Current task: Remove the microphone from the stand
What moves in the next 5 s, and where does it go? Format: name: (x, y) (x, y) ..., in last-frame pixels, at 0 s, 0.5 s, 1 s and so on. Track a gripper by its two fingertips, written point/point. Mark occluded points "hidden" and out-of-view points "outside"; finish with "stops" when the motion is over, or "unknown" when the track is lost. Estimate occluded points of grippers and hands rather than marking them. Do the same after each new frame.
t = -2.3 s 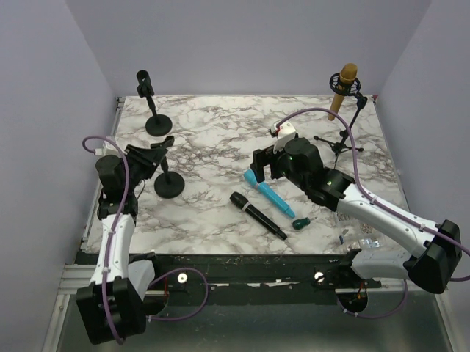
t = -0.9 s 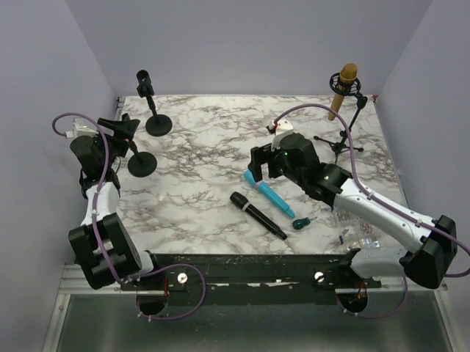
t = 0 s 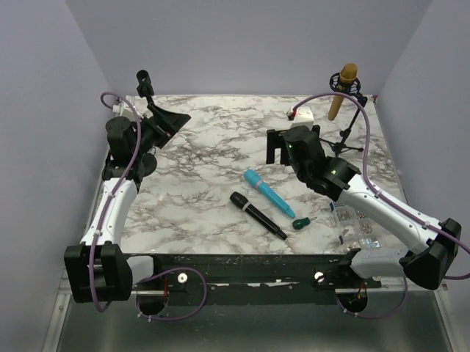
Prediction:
gold microphone: (342, 92) (342, 92) (342, 92) (340, 91) (330, 86) (300, 78) (273, 75) (264, 82) (247, 91) (238, 92) (238, 92)
black tripod stand with shock mount: (345, 126) (345, 126) (345, 126) (344, 126) (334, 123) (299, 118) (268, 117) (251, 122) (232, 126) (227, 128) (227, 128)
blue microphone: (269, 193) (269, 193) (269, 193) (269, 193) (269, 193) (269, 193) (269, 193) (267, 196) (261, 202) (257, 207) (256, 208)
robot's left gripper: (176, 127)/(188, 115) (204, 115)/(220, 119) (207, 116)/(222, 123) (206, 116)/(221, 123) (205, 117)/(221, 124) (205, 118)/(220, 124) (201, 117)/(217, 122) (199, 116)/(215, 120) (194, 115)/(210, 117) stops
robot's right gripper: (271, 146)/(300, 143) (337, 118)/(363, 130) (342, 110)/(364, 121) (345, 116)/(360, 123) (334, 112)/(338, 113) (287, 107)/(289, 106) (253, 110)/(254, 109) (240, 110)/(241, 109) (227, 115)/(229, 115) (217, 124)/(233, 123) (223, 143)/(246, 137)

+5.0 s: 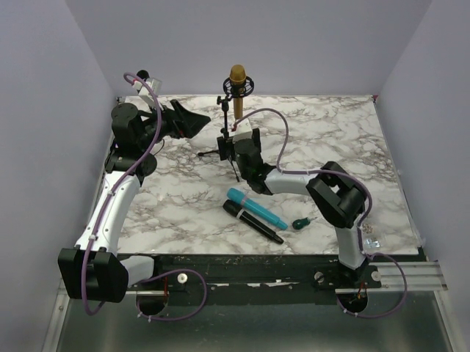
gold microphone: (238, 92) (238, 92) (238, 92) (238, 92) (236, 91) (235, 76) (240, 47) (263, 45) (291, 101) (293, 140) (290, 165)
blue microphone: (256, 208) (258, 206) (260, 203) (262, 201) (264, 199) stops
robot's left gripper: (193, 114)/(208, 116) (197, 114)/(214, 119) (200, 115)/(217, 121) (200, 116)/(218, 122) (201, 116)/(218, 122) (202, 116)/(218, 122) (202, 116)/(218, 122) (202, 116)/(218, 122) (202, 116)/(219, 121) (204, 119)/(219, 121) (191, 123)/(211, 129)
robot's right gripper: (222, 143)/(246, 137) (244, 137)/(268, 131) (240, 78)/(266, 73) (227, 78)/(246, 74) (226, 77)/(240, 73) (222, 63)/(237, 58) (229, 32)/(246, 28) (269, 13)/(289, 10) (302, 93)/(321, 91) (276, 131)/(290, 124) (270, 150)/(282, 142)

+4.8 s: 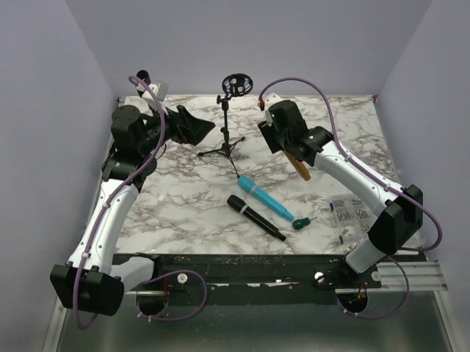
gold microphone: (292, 158) (288, 175) (286, 181) (285, 186) (286, 187) (286, 187) (286, 187) (286, 187) hidden (286, 187) (286, 187)
black tripod stand with shock mount: (227, 128) (227, 128) (227, 128) (227, 128) (227, 128) (227, 128) (227, 128) (227, 128) (227, 128) (218, 120) (216, 127)
robot's left gripper: (195, 117)/(214, 122) (192, 127)/(212, 133) (193, 128)/(213, 134) (194, 128)/(214, 134) (194, 129)/(214, 135) (195, 129)/(214, 135) (193, 128)/(214, 135) (188, 126)/(209, 133) (170, 126)/(195, 129) stops
robot's right gripper: (273, 141)/(286, 133) (268, 163)/(279, 154) (264, 171)/(274, 163) (265, 178)/(275, 170) (262, 180)/(276, 170) (256, 163)/(276, 151) (217, 135)/(244, 130) (215, 116)/(240, 119) (218, 109)/(236, 110) (210, 113)/(212, 112) (206, 127)/(207, 125)

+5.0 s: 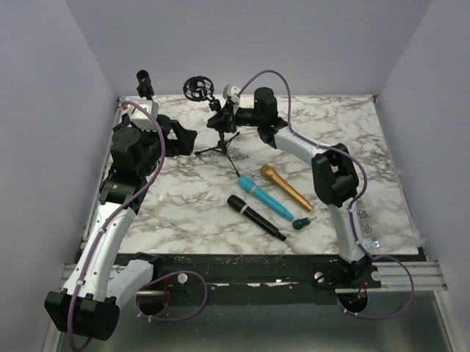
black tripod stand with shock mount: (216, 127) (218, 127) (217, 134) (217, 131) (212, 123) (205, 113) (203, 109) stops
robot's left gripper: (170, 129)/(195, 131) (173, 131)/(198, 132) (175, 131)/(199, 132) (175, 130)/(198, 131) (174, 130)/(197, 131) (171, 129)/(195, 130) (169, 130)/(193, 129) (169, 127)/(192, 128) (166, 124)/(190, 128) (148, 120)/(177, 131) (123, 167)/(157, 186)
robot's right gripper: (206, 127)/(207, 125) (208, 136)/(218, 121) (212, 139)/(230, 131) (214, 127)/(218, 124) (203, 114)/(207, 111) (197, 105)/(202, 101) (202, 120)/(221, 108) (232, 132)/(255, 123) (281, 131)/(308, 127) (319, 152)/(348, 148) (360, 156)/(391, 153)

